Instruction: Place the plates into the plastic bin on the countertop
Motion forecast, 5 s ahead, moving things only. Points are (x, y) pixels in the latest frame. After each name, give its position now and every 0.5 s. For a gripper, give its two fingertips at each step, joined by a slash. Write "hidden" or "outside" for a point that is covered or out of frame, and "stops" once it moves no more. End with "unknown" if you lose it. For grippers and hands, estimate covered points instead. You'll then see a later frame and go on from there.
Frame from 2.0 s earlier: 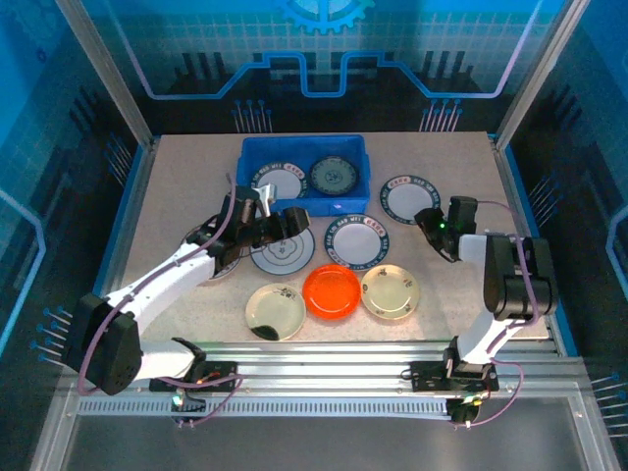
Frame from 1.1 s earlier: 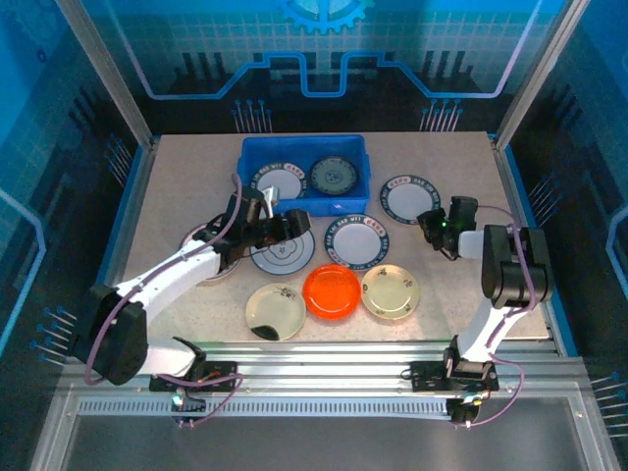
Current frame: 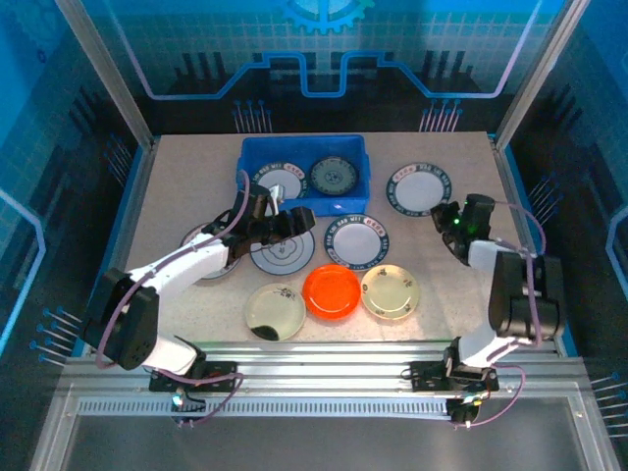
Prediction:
white plate with green lettered rim: (419, 189) (390, 192) (336, 217) (331, 214) (326, 183) (308, 164) (288, 173) (284, 177) (282, 179) stops
robot's left gripper: (295, 228)/(314, 220) (308, 221)/(325, 215) (310, 218)/(320, 214) (310, 214)/(311, 213) (286, 226)/(305, 215) (273, 233)/(294, 225) (271, 239)/(292, 231) (271, 239)/(292, 231) (270, 240)/(292, 233) (270, 238)/(292, 230) (264, 234)/(286, 226)
robot's right gripper: (433, 210)/(433, 211) (424, 205)/(424, 205) (370, 221)/(370, 221) (359, 213)/(361, 215) (355, 198)/(355, 198) (338, 166)/(338, 166) (308, 174)/(309, 175) (304, 177)/(305, 178) (300, 179)/(307, 183) (303, 180)/(314, 183) (306, 172)/(318, 175)

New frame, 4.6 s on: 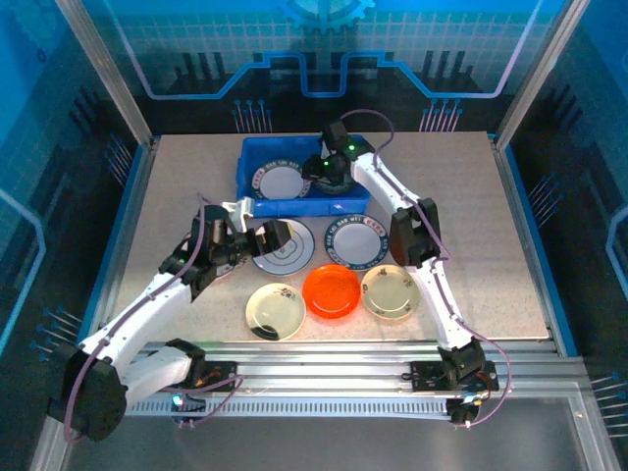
cream plate with small flowers: (390, 291) (390, 291) (390, 291) (390, 291) (390, 291) (390, 291) (390, 291) (390, 291) (390, 291) (397, 273) (404, 253)
robot's left gripper: (269, 238)/(291, 230) (263, 234)/(286, 227) (268, 236)/(292, 228) (277, 235)/(300, 228) (288, 235)/(309, 229) stops
robot's right gripper: (305, 177)/(317, 181) (308, 175)/(320, 177) (349, 185)/(362, 186) (408, 254)/(424, 259) (415, 293)/(426, 300) (413, 294)/(422, 300) (411, 296)/(419, 301) (412, 296)/(417, 299) (412, 297)/(417, 301) (416, 295)/(417, 296) (432, 263)/(433, 263)

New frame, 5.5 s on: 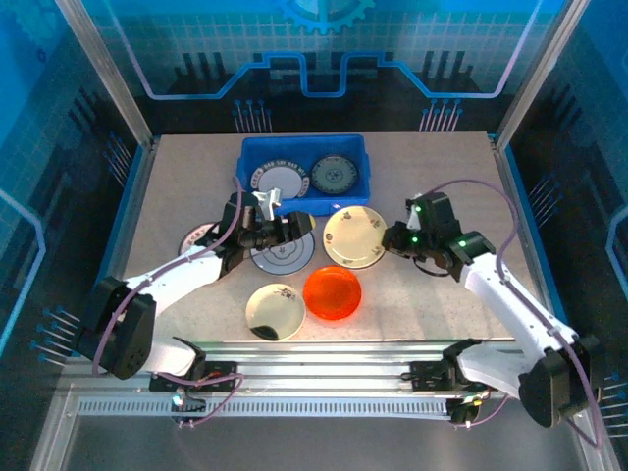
cream plate with small flowers: (355, 236) (331, 227) (330, 202) (329, 162) (329, 163) (330, 172) stops
robot's left gripper: (299, 229)/(314, 223) (306, 227)/(306, 227) (307, 207)/(308, 207) (308, 161)/(308, 160) (309, 163)/(310, 163) (309, 174)/(310, 173) (303, 172)/(313, 166) (301, 166)/(316, 159) (291, 205)/(320, 199) (270, 232)/(300, 228) (246, 292)/(273, 286)
robot's right gripper: (384, 240)/(385, 240) (356, 229)/(356, 229) (361, 216)/(376, 223) (395, 212)/(409, 222) (397, 214)/(410, 224) (396, 218)/(409, 228) (396, 216)/(410, 226) (395, 227)/(410, 236) (367, 251)/(383, 254) (349, 263)/(364, 263) (344, 290)/(357, 290)

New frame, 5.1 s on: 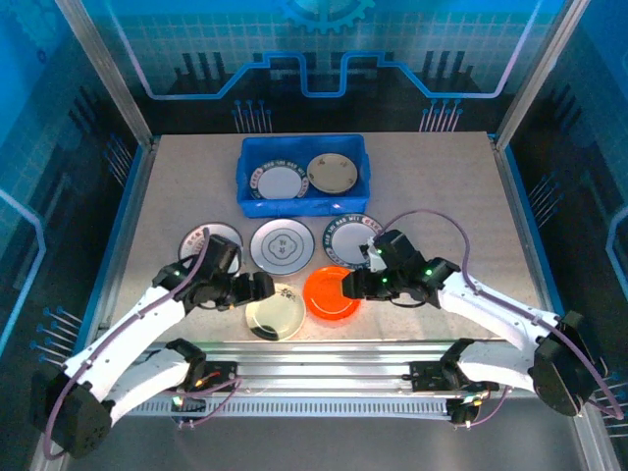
cream plate with black patch: (276, 312) (276, 312) (276, 312) (276, 311) (277, 307) (282, 293) (291, 273) (299, 252) (307, 230) (317, 197) (331, 141)
robot's left gripper: (244, 299)/(270, 291) (237, 318)/(259, 307) (241, 321)/(252, 314) (245, 319)/(252, 315) (248, 319)/(251, 317) (244, 308)/(244, 308) (256, 284)/(256, 284) (273, 265)/(273, 264) (278, 251)/(278, 251) (292, 200)/(292, 200) (311, 144)/(311, 144)
robot's right gripper: (343, 290)/(356, 291) (341, 292)/(354, 293) (341, 293)/(354, 294) (339, 293)/(352, 294) (339, 293)/(351, 294) (339, 293)/(351, 294) (328, 268)/(341, 269) (322, 261)/(328, 262) (324, 250)/(325, 251) (353, 227)/(363, 234) (383, 229)/(394, 238)

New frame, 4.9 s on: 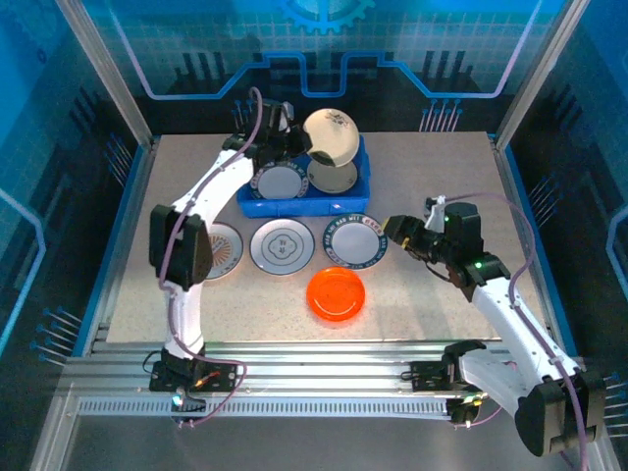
cream plate with black patch: (331, 137) (332, 156) (333, 167) stops
robot's left gripper: (308, 144)/(309, 144) (312, 162)/(313, 162) (314, 173)/(314, 173) (312, 173)/(322, 166) (305, 172)/(329, 158) (322, 167)/(354, 167) (286, 223)/(317, 222) (265, 273)/(292, 267) (269, 280)/(293, 271) (274, 276)/(298, 267) (276, 276)/(299, 267)
robot's right gripper: (383, 225)/(394, 234) (383, 233)/(394, 243) (382, 237)/(392, 247) (381, 240)/(392, 249) (386, 246)/(399, 256) (381, 246)/(395, 252) (369, 244)/(386, 246) (377, 262)/(390, 265) (384, 253)/(393, 260) (378, 249)/(386, 256) (376, 248)/(381, 253)

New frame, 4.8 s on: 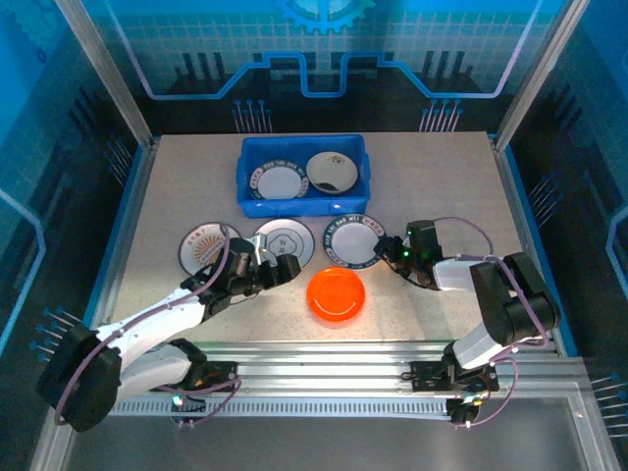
white plate with green lettered rim: (354, 241) (355, 241) (365, 238) (380, 235) (352, 255) (343, 248) (328, 214) (312, 180) (294, 164) (283, 164) (279, 172)
robot's left gripper: (275, 275)/(299, 266) (278, 275)/(301, 266) (281, 268)/(305, 259) (296, 255)/(317, 246) (313, 250)/(327, 242) (319, 240)/(320, 240) (291, 243)/(311, 233) (269, 251)/(290, 239) (256, 253)/(276, 240) (253, 257)/(273, 244) (253, 259)/(273, 246)
robot's right gripper: (376, 248)/(382, 254) (377, 249)/(380, 253) (396, 250)/(396, 251) (411, 246)/(412, 246) (382, 257)/(382, 257) (366, 244)/(371, 248) (357, 222)/(358, 223) (342, 169)/(343, 170) (316, 160)/(317, 161) (301, 160)/(302, 161) (296, 169)/(297, 170)

